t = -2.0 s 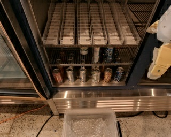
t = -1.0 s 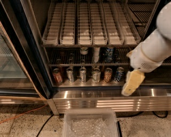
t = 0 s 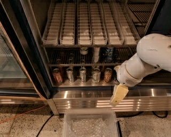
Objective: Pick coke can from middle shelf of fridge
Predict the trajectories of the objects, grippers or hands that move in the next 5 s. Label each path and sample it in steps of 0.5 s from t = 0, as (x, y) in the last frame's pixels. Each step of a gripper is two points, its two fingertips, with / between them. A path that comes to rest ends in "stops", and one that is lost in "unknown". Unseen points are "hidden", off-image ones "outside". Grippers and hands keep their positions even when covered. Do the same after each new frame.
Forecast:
robot gripper with yellow fingers: (111, 105)/(114, 68) (107, 103)/(113, 68) (99, 100)/(108, 66) (91, 98)/(102, 65) (87, 96)/(97, 64) (84, 94)/(95, 63) (77, 89)/(91, 61) (72, 85)/(86, 58) (67, 81)/(82, 56) (65, 79)/(82, 55) (58, 77)/(79, 56)

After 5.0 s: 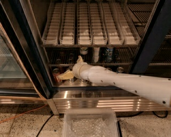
robot gripper with yellow fingers: (58, 77)/(79, 56) (52, 73)/(76, 55) (51, 68)/(78, 54) (52, 66)/(80, 53) (54, 64)/(78, 54) (56, 62)/(76, 54) (57, 62)/(75, 54) (54, 61)/(74, 52) (54, 57)/(74, 49) (57, 55)/(74, 48) (57, 53)/(74, 47)

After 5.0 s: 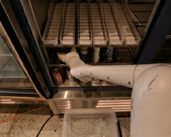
robot gripper with yellow fingers: (57, 53)/(74, 47) (57, 51)/(73, 47) (57, 50)/(73, 46) (56, 48)/(72, 45) (54, 47)/(70, 43) (55, 45)/(71, 42) (55, 45)/(71, 42) (60, 44)/(75, 42) (61, 44)/(76, 42) (62, 43)/(79, 42) (60, 43)/(77, 41)

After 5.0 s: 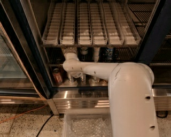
robot gripper with yellow fingers: (60, 43)/(77, 41) (60, 43)/(77, 41) (60, 42)/(77, 41) (61, 39)/(77, 38) (61, 38)/(77, 37) (62, 38)/(77, 37) (62, 37)/(77, 37) (62, 37)/(77, 37) (63, 36)/(78, 36) (64, 35)/(78, 35) (64, 35)/(79, 35)

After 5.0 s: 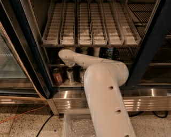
robot gripper with yellow fingers: (64, 35)/(79, 35) (60, 34)/(75, 33) (60, 33)/(74, 33) (62, 33)/(72, 32) (63, 33)/(72, 32) (64, 33)/(73, 33) (67, 35)/(76, 35) (64, 37)/(73, 37) (61, 39)/(71, 39) (63, 41)/(73, 41) (66, 43)/(76, 43)

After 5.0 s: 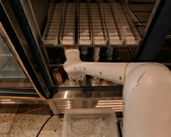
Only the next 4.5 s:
red coke can: hidden (72, 48) (74, 51) (75, 54) (74, 56) (76, 54) (77, 55) (77, 56) (77, 58) (79, 64)
robot gripper with yellow fingers: (66, 43)/(76, 43) (66, 46)/(77, 45) (67, 49)/(80, 48) (68, 52)/(81, 50) (67, 55)/(80, 52) (69, 53)/(82, 50) (70, 53)/(84, 50) (70, 54)/(83, 52) (70, 56)/(83, 53) (72, 62)/(85, 58)

